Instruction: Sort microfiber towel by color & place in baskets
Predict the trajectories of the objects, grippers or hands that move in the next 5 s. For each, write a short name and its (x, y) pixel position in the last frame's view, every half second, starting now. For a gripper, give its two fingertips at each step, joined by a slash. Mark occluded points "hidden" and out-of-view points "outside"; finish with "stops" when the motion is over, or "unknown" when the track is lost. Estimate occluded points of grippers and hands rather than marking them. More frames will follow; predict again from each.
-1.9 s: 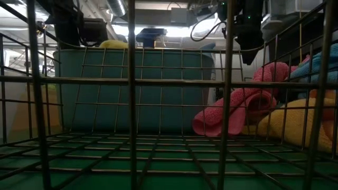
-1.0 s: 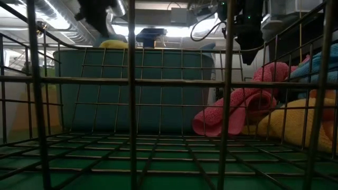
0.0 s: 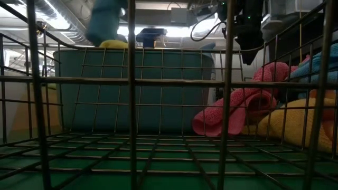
blue microfiber towel: (107, 13) (113, 8) (71, 20) (42, 40) (23, 70) (34, 82) (37, 83) (37, 83) (37, 83) (40, 83) (48, 81)
teal plastic bin: (135, 90) (135, 90) (135, 90) (135, 90) (135, 90) (135, 90) (135, 90) (135, 90) (135, 90) (137, 90) (144, 90)
left gripper: outside outside outside outside (3, 38)/(8, 34) (0, 47)/(1, 43) (0, 51)/(2, 47) (2, 56)/(6, 51) (26, 64)/(35, 66) (53, 65)/(61, 66) (70, 71)/(80, 69)
right gripper: (245, 64)/(250, 65) (245, 64)/(250, 65) (245, 64)/(250, 65) (245, 64)/(250, 65) (245, 64)/(250, 65) (245, 64)/(250, 65) (245, 64)/(250, 65) (245, 64)/(250, 65) (245, 64)/(250, 65) (241, 64)/(246, 65) (228, 61)/(233, 62)

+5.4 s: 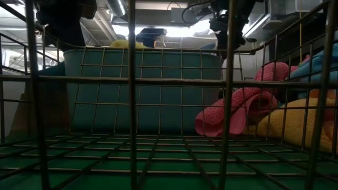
blue microfiber towel: (50, 81) (50, 81) (48, 77) (34, 62) (10, 50) (3, 66) hidden hidden hidden hidden hidden
blue microfiber towel: (203, 55) (203, 55) (203, 55) (203, 55) (201, 52) (196, 46) (194, 46) (182, 50) hidden hidden hidden
left gripper: (75, 71)/(84, 69) (74, 70)/(80, 68) (71, 63)/(75, 62) (52, 43)/(57, 42) (9, 26)/(13, 24) (0, 42)/(1, 37) (0, 45)/(0, 40) (0, 40)/(6, 39) (3, 26)/(16, 39) (26, 19)/(41, 24) (55, 13)/(67, 11)
right gripper: (220, 58)/(225, 59) (219, 58)/(224, 59) (219, 58)/(224, 59) (216, 57)/(222, 58) (211, 53)/(217, 55) (207, 39)/(209, 47) (222, 31)/(226, 37) (243, 9)/(256, 13) (253, 6)/(260, 21) (259, 44)/(274, 51) (271, 63)/(281, 63)

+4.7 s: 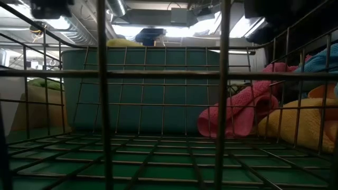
pink microfiber towel: (247, 103) (247, 102) (245, 78) (228, 47) (212, 17) (200, 7) (194, 5) hidden hidden hidden hidden
left gripper: (37, 16)/(53, 17) (67, 11)/(76, 8) outside outside outside outside outside outside outside outside outside
right gripper: (267, 61)/(283, 61) (274, 65)/(280, 65) (249, 22)/(255, 22) outside outside outside outside outside outside outside outside

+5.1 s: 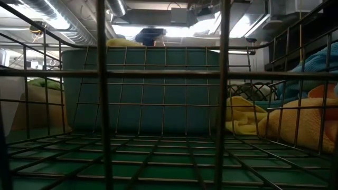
green microfiber towel: hidden hidden hidden hidden hidden hidden hidden (302, 74) (299, 55) (272, 35) (235, 30)
right gripper: outside outside outside outside (243, 46)/(259, 45) (267, 84)/(288, 79) (288, 84)/(301, 82) (293, 71)/(298, 70) (274, 41)/(280, 39) (252, 13)/(258, 12) (233, 5)/(240, 7)

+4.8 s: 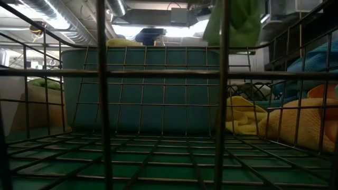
green microfiber towel: (234, 22) (239, 44) (254, 76) (255, 89) (256, 91) (256, 91) (256, 90) (260, 89) stops
left gripper: outside outside outside outside outside outside outside outside outside (73, 44)/(81, 43) (54, 73)/(67, 72)
right gripper: (237, 0)/(242, 0) (228, 13)/(239, 19) (240, 54)/(252, 59) (247, 84)/(259, 84) (249, 93)/(262, 93) (253, 94)/(263, 94) (256, 91)/(262, 91) (251, 78)/(255, 78) (249, 64)/(253, 64) (247, 59)/(253, 55) (247, 59)/(253, 55)

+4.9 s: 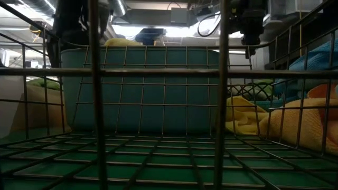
green microfiber towel: (49, 85) (50, 87) (51, 88) (52, 88) (66, 75) (95, 41) (124, 20) (159, 6) (178, 3) (178, 2) (187, 5)
left gripper: (54, 70)/(66, 69) (55, 87)/(69, 86) (59, 90)/(67, 89) (61, 89)/(66, 89) (80, 55)/(84, 55) (99, 11)/(104, 11) (118, 0)/(123, 0) outside outside outside outside
right gripper: (247, 59)/(253, 55) (247, 59)/(253, 55) (245, 59)/(253, 55) (244, 59)/(252, 55) (242, 57)/(252, 55) (230, 53)/(239, 51) (210, 26)/(224, 31) outside outside outside outside

